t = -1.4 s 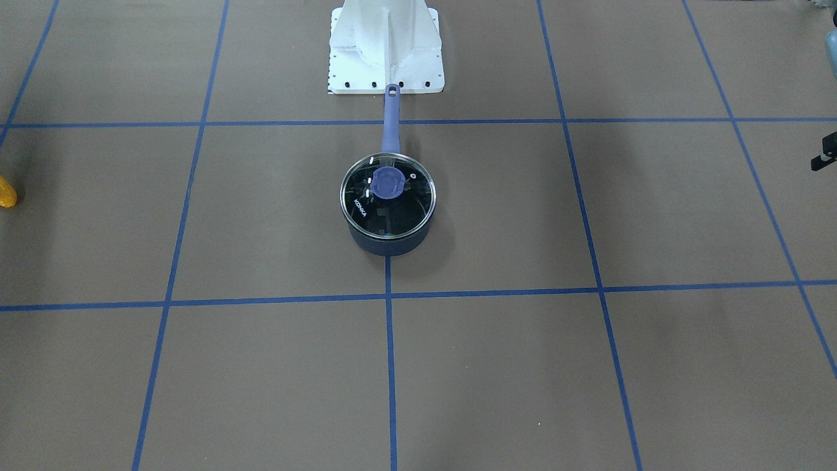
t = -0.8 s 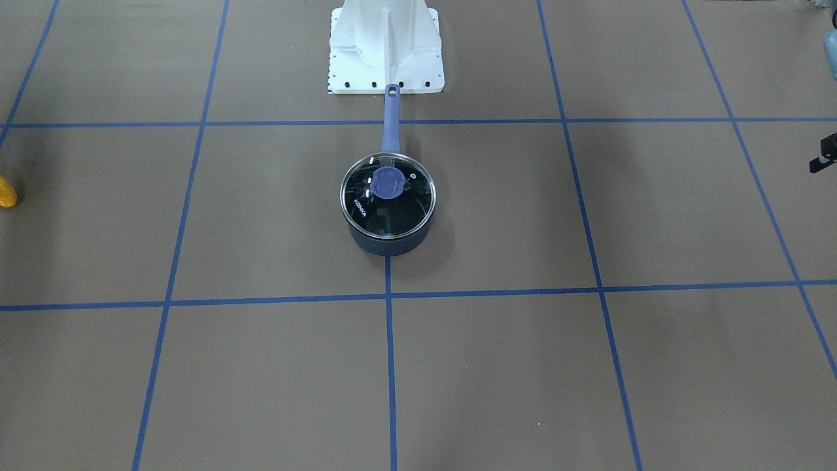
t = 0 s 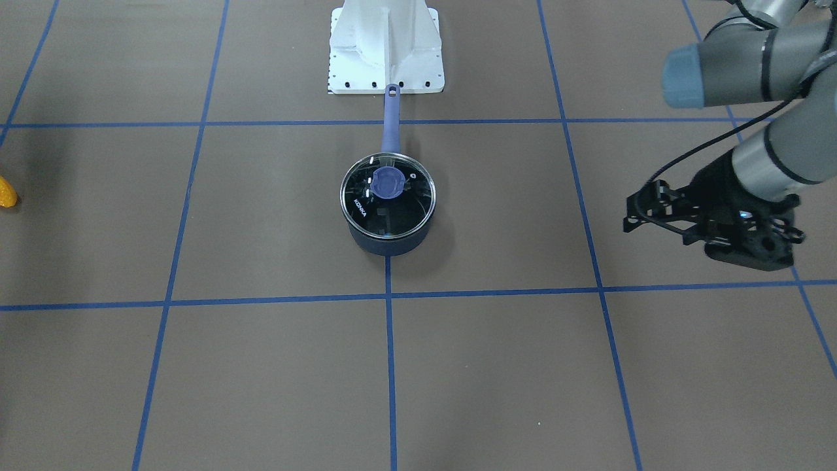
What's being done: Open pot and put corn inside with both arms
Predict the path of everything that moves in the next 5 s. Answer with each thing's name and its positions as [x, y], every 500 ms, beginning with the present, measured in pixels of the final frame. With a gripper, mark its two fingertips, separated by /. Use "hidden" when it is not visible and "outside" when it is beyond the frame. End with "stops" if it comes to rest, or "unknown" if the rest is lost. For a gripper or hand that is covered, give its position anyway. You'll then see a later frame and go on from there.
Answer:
glass lid with blue knob: [387, 195] [387, 195] [387, 195] [387, 195] [387, 195] [388, 195] [389, 196] [390, 196] [398, 195] [410, 197] [428, 203]
robot's left gripper: [685, 240]/[630, 228] [561, 252]/[503, 236] [491, 239]/[435, 220] [444, 219]/[392, 199] [418, 200]/[371, 180] [411, 197]/[367, 177] [407, 204]/[366, 185] [408, 202]/[375, 186] [415, 197]/[383, 183] [412, 194]/[384, 181] [422, 199]/[393, 186]

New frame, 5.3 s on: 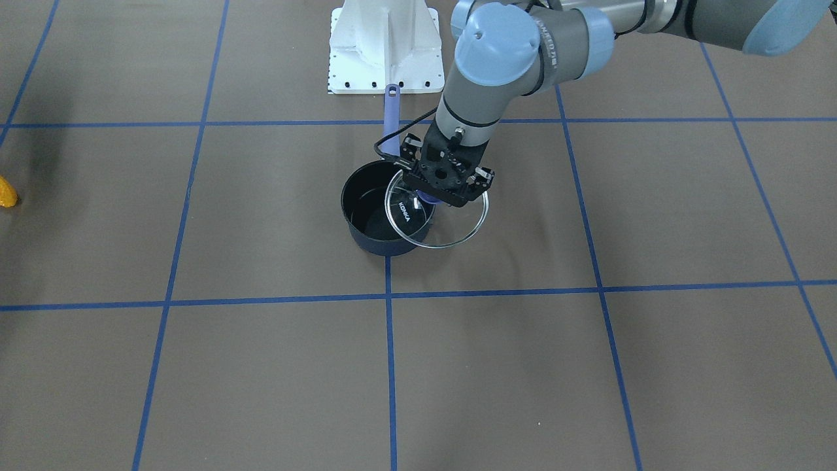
glass lid with blue knob: [437, 205] [503, 215] [570, 224] [604, 229] [606, 229] [607, 229] [613, 229] [623, 228] [643, 237] [664, 249] [683, 259]
yellow corn cob: [4, 192] [4, 192] [4, 192] [4, 192] [5, 192] [5, 192] [14, 192] [32, 191] [118, 186] [216, 179] [283, 171]
robot's left gripper: [448, 204]/[418, 190] [532, 215]/[501, 198] [605, 227]/[574, 208] [624, 230]/[593, 211] [625, 230]/[594, 211] [626, 229]/[595, 211] [627, 230]/[596, 211] [639, 230]/[610, 213] [655, 234]/[627, 217] [682, 253]/[655, 236] [699, 262]/[674, 244]
robot's right gripper: outside outside outside [3, 169]/outside [6, 162]/outside [2, 170]/outside [6, 174]/outside [31, 174]/[12, 190] [101, 174]/[81, 190] [227, 161]/[205, 174] [293, 155]/[273, 167]

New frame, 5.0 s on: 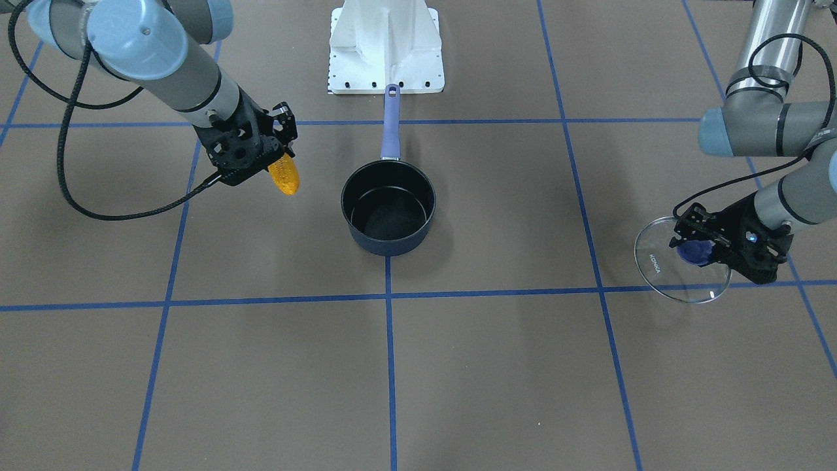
glass lid with blue knob: [683, 259] [678, 255] [672, 250] [667, 246] [661, 247] [655, 249] stops
yellow corn cob: [282, 171] [306, 167] [329, 162] [352, 157] [364, 172] [375, 187] [386, 201] [392, 204] [399, 207] stops
robot's left gripper: [699, 262]/[674, 245] [696, 256]/[672, 239] [689, 251]/[666, 235] [684, 249]/[661, 234] [677, 249]/[653, 233] [678, 249]/[647, 229] [682, 248]/[646, 223] [693, 246]/[656, 220] [750, 256]/[708, 231] outside/[807, 235] outside
robot's right gripper: [292, 155]/[271, 168] [332, 146]/[312, 157] [354, 146]/[335, 157] [360, 147]/[341, 157] [371, 152]/[351, 162] [385, 169]/[365, 179] [392, 190]/[372, 199] [401, 178]/[361, 195] [326, 181]/[276, 200] [221, 201]/[164, 220] [87, 231]/[13, 245]

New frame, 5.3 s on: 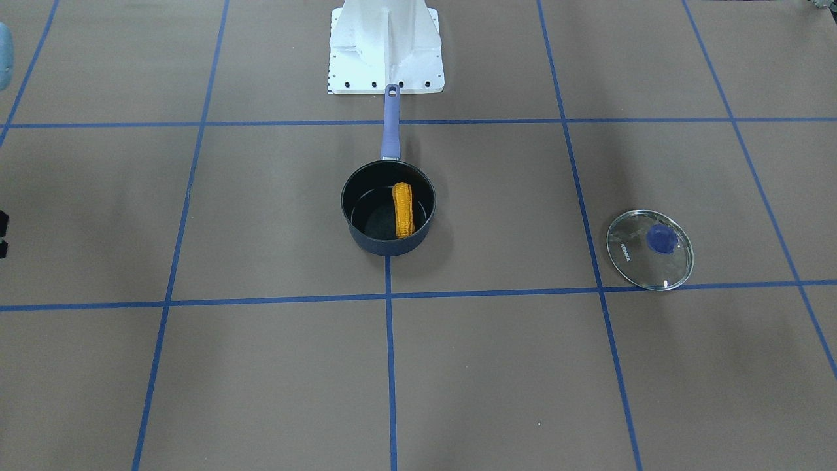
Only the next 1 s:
robot's right gripper: [1, 249]/outside outside outside

